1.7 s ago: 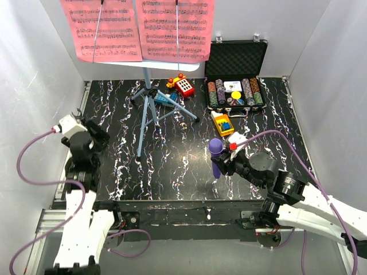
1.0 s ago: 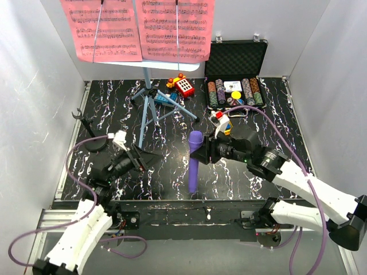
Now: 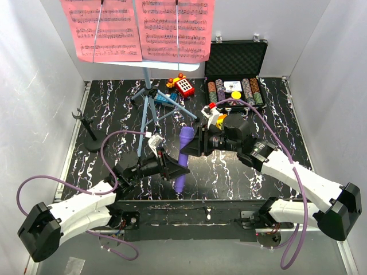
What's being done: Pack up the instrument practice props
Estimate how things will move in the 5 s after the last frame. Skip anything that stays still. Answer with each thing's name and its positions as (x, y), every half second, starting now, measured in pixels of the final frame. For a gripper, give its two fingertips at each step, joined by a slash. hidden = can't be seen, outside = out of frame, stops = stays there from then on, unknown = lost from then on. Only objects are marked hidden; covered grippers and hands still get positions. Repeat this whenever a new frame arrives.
purple toy microphone: (183, 158) (152, 161) (120, 164) (103, 167) (103, 162) (98, 157) stops
robot's left gripper: (187, 166)/(189, 169) (150, 153)/(154, 152) (111, 172)/(114, 166) (112, 175)/(115, 169) (113, 163)/(115, 157) (105, 161)/(105, 155) (103, 162)/(104, 147) (105, 169)/(106, 152) (115, 176)/(120, 156) (118, 153)/(129, 137) (133, 120)/(150, 118)
robot's right gripper: (180, 151)/(185, 149) (190, 154)/(201, 147) (195, 159)/(207, 152) (199, 160)/(211, 151) (202, 161)/(214, 151) (202, 161)/(214, 152) (202, 162)/(214, 153) (202, 162)/(214, 153) (201, 163)/(213, 155) (200, 164)/(213, 155) (204, 162)/(217, 154)

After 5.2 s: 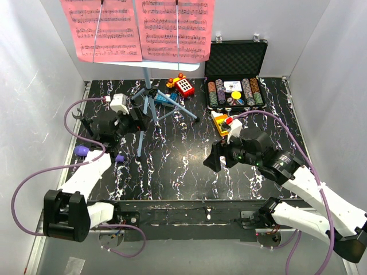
light blue music stand: (145, 63) (145, 63) (150, 65) (162, 69) (164, 74) stops
pink sheet music page: (103, 26) (103, 26) (109, 28) (120, 31) (119, 36) stops
pink sheet music page: (175, 27) (175, 27) (182, 28) (198, 33) (202, 38) stops
robot's left gripper: (134, 118)/(150, 117) (145, 116)/(158, 119) (149, 119)/(153, 120) (160, 127)/(162, 128) (160, 134)/(165, 136) (144, 130)/(163, 135) (144, 139)/(162, 143) (160, 114)/(172, 128) (177, 74)/(190, 88) (184, 57)/(196, 71) (187, 57)/(199, 70)
robot's right gripper: (204, 162)/(218, 153) (204, 159)/(219, 150) (207, 159)/(222, 151) (211, 160)/(226, 151) (211, 160)/(226, 151) (217, 157)/(233, 149) (228, 150)/(247, 144) (239, 137)/(260, 132) (239, 119)/(260, 112) (241, 92)/(261, 85) (242, 75)/(257, 70)

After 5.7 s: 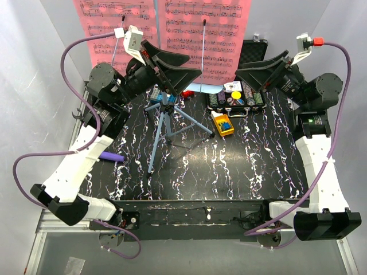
pink sheet music page: (202, 38) (202, 39) (202, 39) (202, 40) (201, 40) (201, 41) (218, 44) (244, 49) (247, 62) (251, 79) (241, 114)
robot's left gripper: (189, 57)/(201, 69) (192, 56)/(202, 68) (195, 56)/(205, 67) (202, 56)/(210, 65) (210, 57)/(214, 63) (211, 59)/(212, 60) (207, 61)/(208, 62) (195, 65)/(196, 66) (193, 68)/(194, 69) (194, 74)/(199, 78) (186, 80)/(199, 91)
robot's right gripper: (237, 70)/(242, 64) (229, 72)/(231, 69) (229, 71)/(229, 71) (228, 72)/(228, 72) (228, 72)/(228, 72) (228, 72)/(228, 72) (237, 76)/(237, 76) (256, 97)/(256, 97) (258, 113)/(258, 113) (262, 130)/(262, 130) (259, 159)/(259, 159)

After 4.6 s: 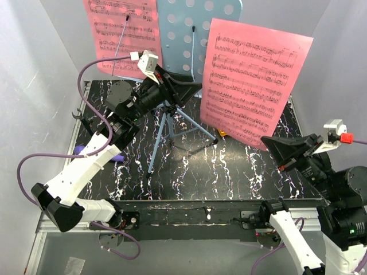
pink sheet music page: (252, 82) (238, 122) (231, 156) (260, 154) (267, 111) (248, 125) (247, 136) (246, 143) (247, 144) (247, 144) (252, 147)
robot's left gripper: (194, 77)/(201, 83) (184, 84)/(196, 95) (162, 116)/(173, 125) (164, 125)/(175, 131) (172, 123)/(182, 129) (172, 130)/(181, 136) (176, 134)/(184, 139) (176, 136)/(184, 141) (175, 141)/(184, 145) stops
robot's right gripper: (262, 135)/(262, 135) (255, 163)/(255, 163) (243, 172)/(243, 172) (254, 156)/(254, 156) (260, 79)/(260, 79) (257, 124)/(257, 124) (259, 152)/(259, 152) (259, 151)/(268, 159) (239, 146)/(248, 151) (242, 152)/(250, 158) (253, 158)/(261, 164)

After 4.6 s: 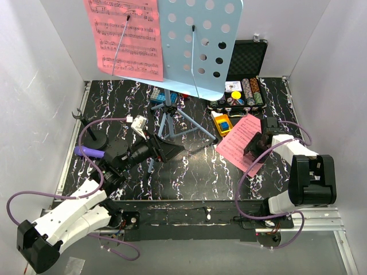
pink sheet music page: (247, 144) (253, 148) stops
robot's left gripper: (174, 143)/(184, 146) (174, 144)/(183, 147) (168, 142)/(178, 146) (134, 122)/(149, 131) (123, 105)/(142, 113) (112, 94)/(135, 98) (106, 63)/(134, 62) (96, 69)/(124, 67) (92, 73)/(119, 72) (93, 76)/(121, 75) (92, 77)/(119, 76)
robot's right gripper: (245, 154)/(253, 160) (255, 159)/(263, 166) (247, 129)/(257, 134) (224, 150)/(231, 145) (209, 145)/(216, 137) (200, 135)/(208, 124) (182, 115)/(192, 104) (153, 88)/(167, 78) (145, 76)/(165, 69) (147, 77)/(166, 74) (146, 77)/(164, 75)

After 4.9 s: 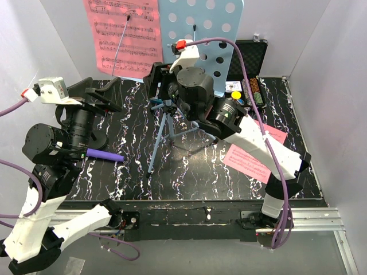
pink sheet music page: (126, 37) (125, 36) (125, 35) (124, 35) (127, 35) (127, 34) (128, 35) (128, 35) (129, 36) (131, 36) (153, 37)
robot's left gripper: (93, 77)/(120, 76) (94, 78)/(121, 77) (92, 78)/(120, 78) (89, 75)/(118, 76) (101, 68)/(127, 70) (108, 59)/(136, 64) (106, 51)/(131, 56) (106, 49)/(126, 52) (116, 51)/(118, 51) stops
robot's right gripper: (145, 78)/(163, 76) (149, 78)/(167, 77) (144, 75)/(157, 73) (148, 73)/(151, 72) (149, 76)/(149, 76) (152, 75)/(152, 75) (155, 75)/(155, 75) (155, 75)/(155, 75) (157, 74)/(157, 74) (158, 75)/(158, 75) (170, 76)/(170, 76)

